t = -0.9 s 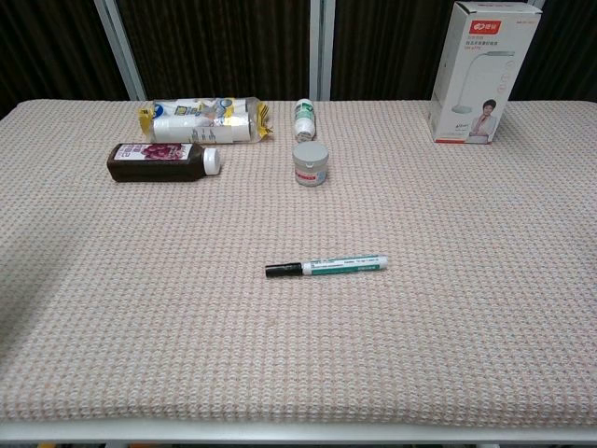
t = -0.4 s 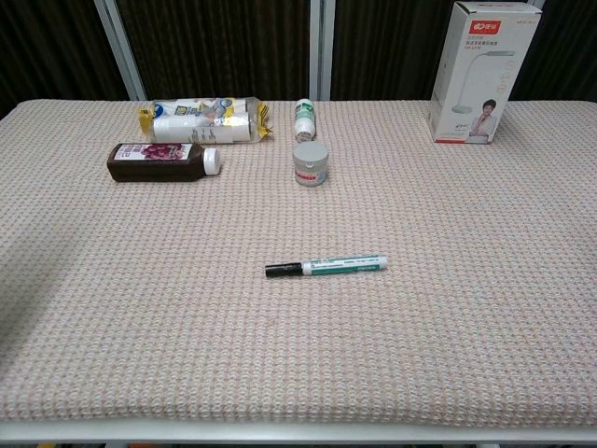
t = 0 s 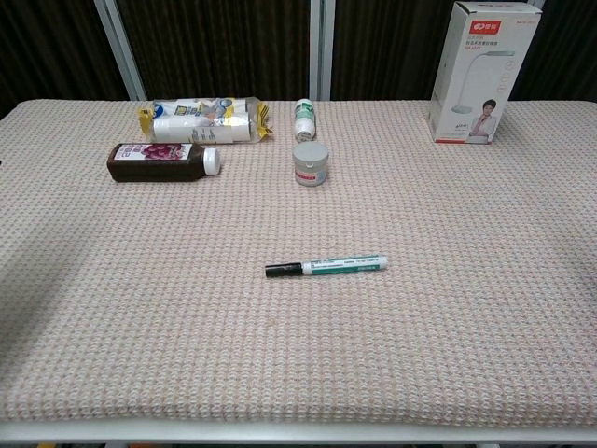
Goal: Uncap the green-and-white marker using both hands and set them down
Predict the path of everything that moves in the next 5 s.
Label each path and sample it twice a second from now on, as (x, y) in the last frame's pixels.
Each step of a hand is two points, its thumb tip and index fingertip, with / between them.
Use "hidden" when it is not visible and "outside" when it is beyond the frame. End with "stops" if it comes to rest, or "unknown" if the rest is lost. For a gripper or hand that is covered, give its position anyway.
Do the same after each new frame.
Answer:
green-and-white marker: (338, 266) (338, 266) (338, 266) (338, 266) (338, 266) (338, 266) (338, 266) (338, 268) (344, 241) (365, 146) (334, 126)
black marker cap: (284, 271) (284, 271) (284, 271) (284, 271) (284, 271) (284, 271) (284, 271) (285, 273) (289, 245) (307, 145) (278, 124)
left robot hand: outside outside outside outside outside outside outside outside outside (34, 231)/(46, 122) (107, 184)/(125, 95)
right robot hand: outside (491, 180)/(473, 162) (396, 230)/(383, 219) (382, 253)/(355, 224) (374, 264)/(348, 236) (369, 272)/(344, 247) (366, 275)/(344, 255) (366, 274)/(350, 258) (372, 250)/(356, 232) (393, 158)/(378, 137) (364, 140)/(350, 119)

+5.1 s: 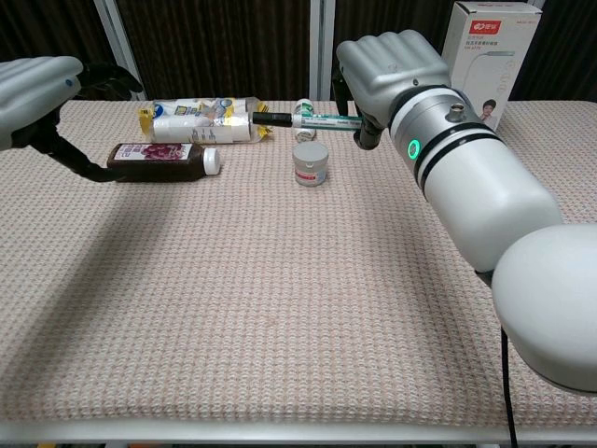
green-and-white marker: (327, 122) (297, 112) (269, 116) (259, 119) (259, 120) (259, 120) (259, 123) (263, 130) (301, 159) (325, 196) (328, 231)
black marker cap: (272, 119) (243, 108) (218, 111) (210, 115) (210, 118) (210, 118) (210, 121) (195, 125) (173, 162) (191, 195) (229, 218)
left robot hand: (121, 175)/(141, 90) (151, 142)/(165, 84) (178, 145)/(185, 98) (194, 135)/(186, 102) (199, 133)/(188, 110) (202, 130)/(189, 118) (203, 131)/(188, 124) (188, 135)/(170, 129) (167, 173)/(151, 166) (176, 202)/(161, 192) (163, 203)/(155, 162)
right robot hand: (358, 136)/(344, 115) (326, 126)/(314, 105) (299, 131)/(288, 109) (289, 134)/(279, 112) (289, 135)/(279, 114) (289, 135)/(279, 114) (289, 137)/(279, 116) (296, 145)/(285, 123) (333, 171)/(321, 151) (358, 203)/(343, 179) (368, 213)/(344, 162)

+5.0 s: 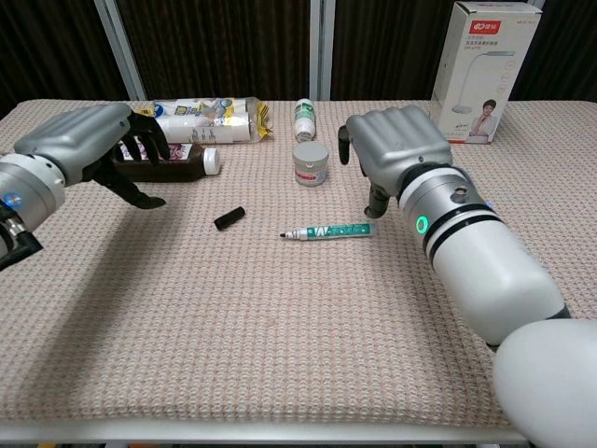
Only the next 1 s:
left robot hand: (163, 203)/(155, 162) (83, 191)/(70, 104) outside
right robot hand: (368, 213)/(344, 162) (488, 217)/(466, 100) (583, 284)/(587, 142)

